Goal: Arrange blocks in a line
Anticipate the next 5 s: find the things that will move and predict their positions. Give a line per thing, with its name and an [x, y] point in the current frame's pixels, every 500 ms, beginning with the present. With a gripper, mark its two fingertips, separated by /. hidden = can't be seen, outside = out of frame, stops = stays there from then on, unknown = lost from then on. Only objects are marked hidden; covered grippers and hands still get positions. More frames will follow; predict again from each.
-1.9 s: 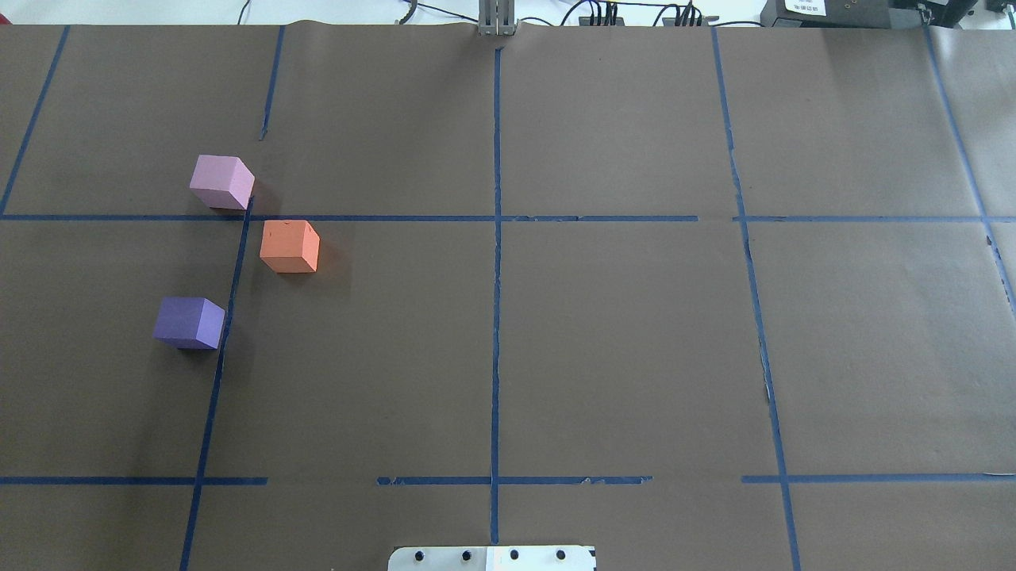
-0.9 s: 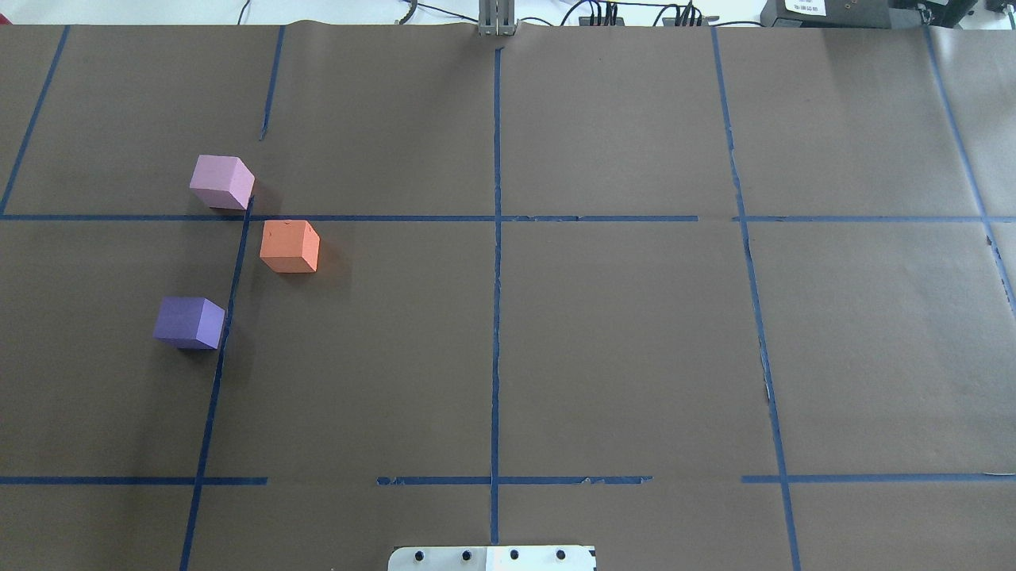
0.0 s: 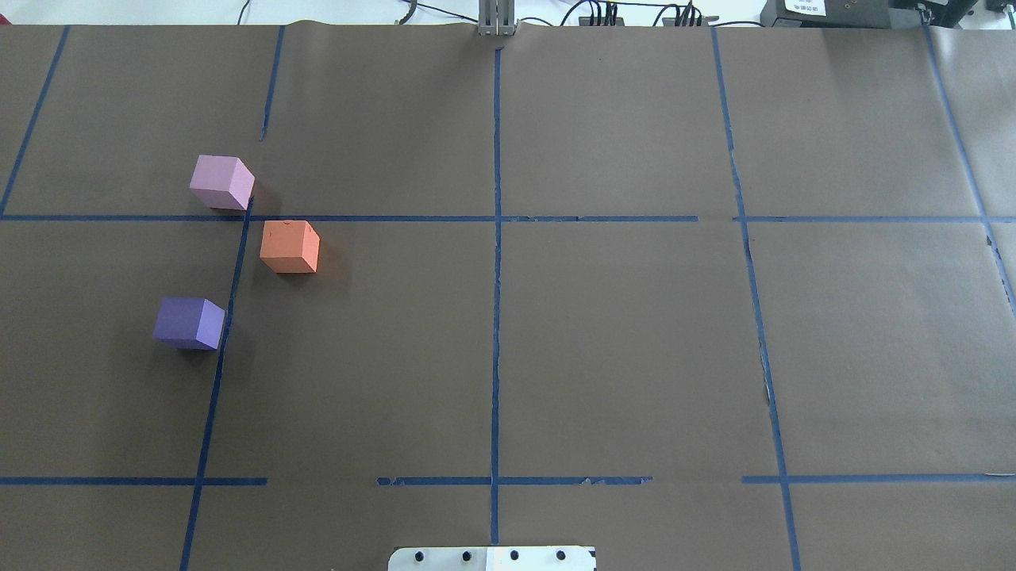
robot's left gripper: outside [41, 167]/[100, 174] [165, 205]/[220, 211] [224, 230]/[280, 233] [244, 238]/[301, 238] [254, 248]/[310, 246] [256, 256]/[312, 254] [257, 255]/[312, 254] [262, 252]/[315, 251] [265, 252]/[315, 251] [275, 246]/[311, 245]

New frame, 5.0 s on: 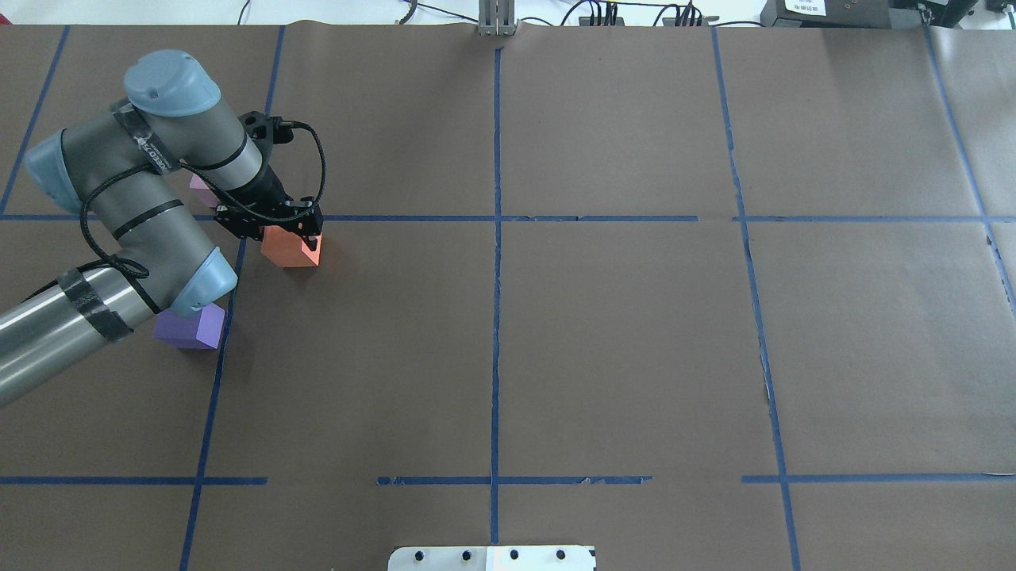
orange block: [290, 239] [255, 201] [198, 189] [175, 210] [173, 230] [181, 240] [188, 245] [193, 250] [198, 251] stops
robot's left gripper: [275, 246]/[311, 245] [244, 208]/[280, 206] [180, 193]/[218, 190] [161, 215]/[198, 215] [159, 234]/[196, 235] [166, 245]/[202, 246] [176, 251]/[211, 252] [178, 254]/[213, 255] [183, 254]/[218, 256] [176, 253]/[226, 256] [173, 251]/[228, 254]

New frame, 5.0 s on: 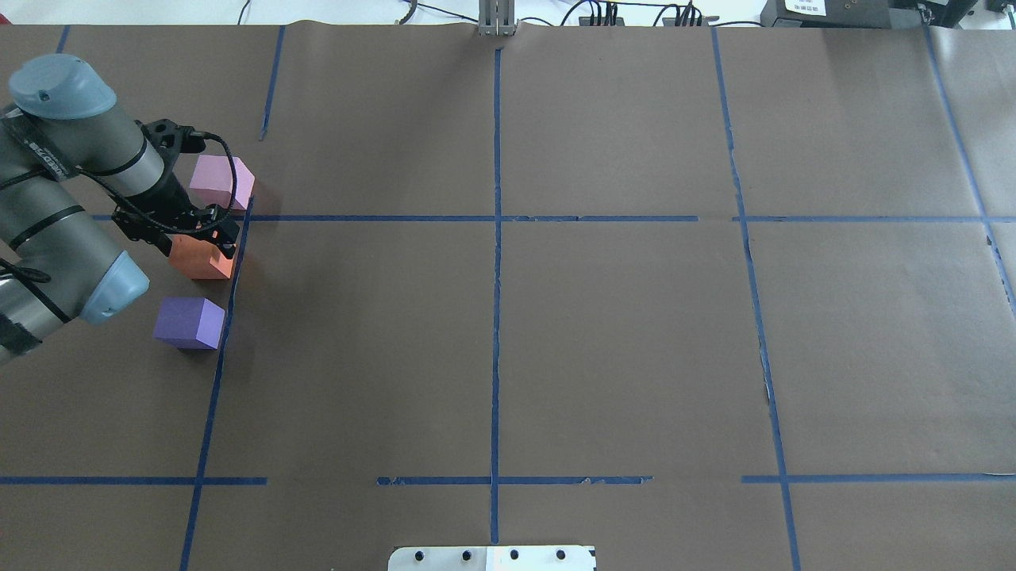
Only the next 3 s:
robot's left gripper: [173, 251]/[228, 254] [162, 238]/[219, 240] [120, 191]/[182, 191] outside/[51, 141] outside outside outside

